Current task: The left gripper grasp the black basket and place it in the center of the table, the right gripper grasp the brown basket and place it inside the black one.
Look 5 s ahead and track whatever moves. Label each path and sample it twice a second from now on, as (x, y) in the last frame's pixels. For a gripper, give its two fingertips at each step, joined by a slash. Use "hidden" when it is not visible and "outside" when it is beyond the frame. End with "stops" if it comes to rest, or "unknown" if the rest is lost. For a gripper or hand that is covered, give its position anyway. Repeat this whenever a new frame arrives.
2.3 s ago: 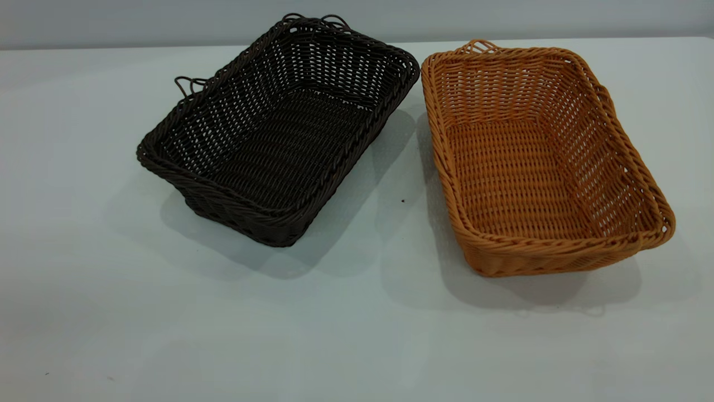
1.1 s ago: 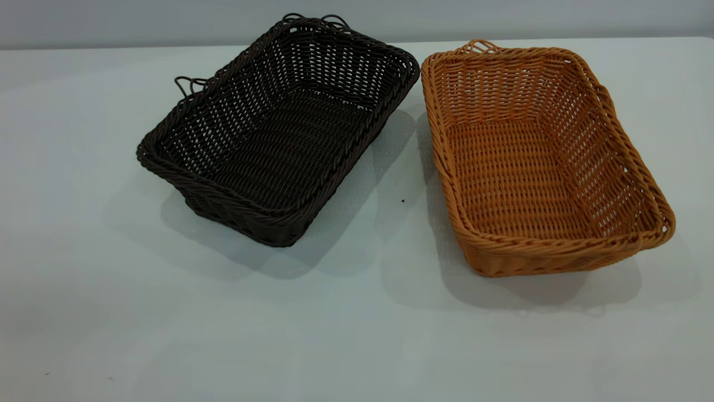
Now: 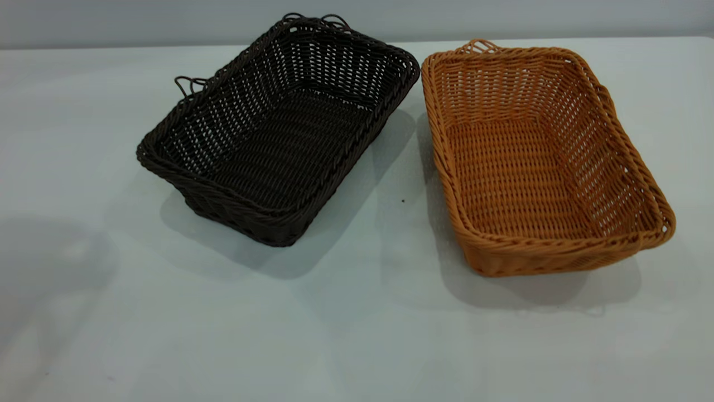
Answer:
black wicker basket: (279, 132) (279, 132) (279, 132) (274, 125) (248, 94) (222, 62) (267, 112) (330, 185) (345, 202) (343, 200) (341, 198)
brown wicker basket: (540, 161) (540, 161) (540, 161) (537, 158) (525, 147) (513, 135) (586, 50) (635, 6) (554, 40) (433, 91) (333, 140)
robot's left gripper: outside outside (235, 49)/(274, 60) (258, 86)/(273, 91) outside/(231, 0) outside (284, 22)/(286, 26) (407, 119)/(408, 127) (399, 45)/(418, 85) outside outside
robot's right gripper: outside outside outside (613, 170)/(665, 226) (520, 234)/(552, 286) (552, 227)/(562, 241) (661, 79)/(664, 86) (707, 13)/(708, 21) outside (574, 107)/(580, 112) (479, 167)/(486, 170)

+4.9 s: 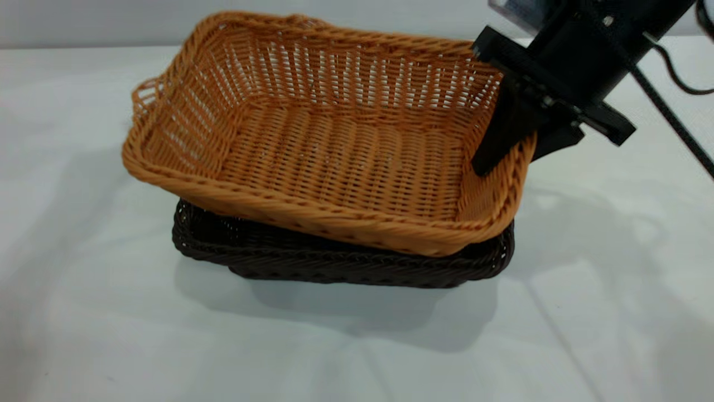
brown wicker basket: (331, 134) (340, 165) stops
robot's right gripper: (482, 164)/(488, 167) (458, 146)/(496, 164) (483, 67)/(539, 82) outside outside outside outside outside stops

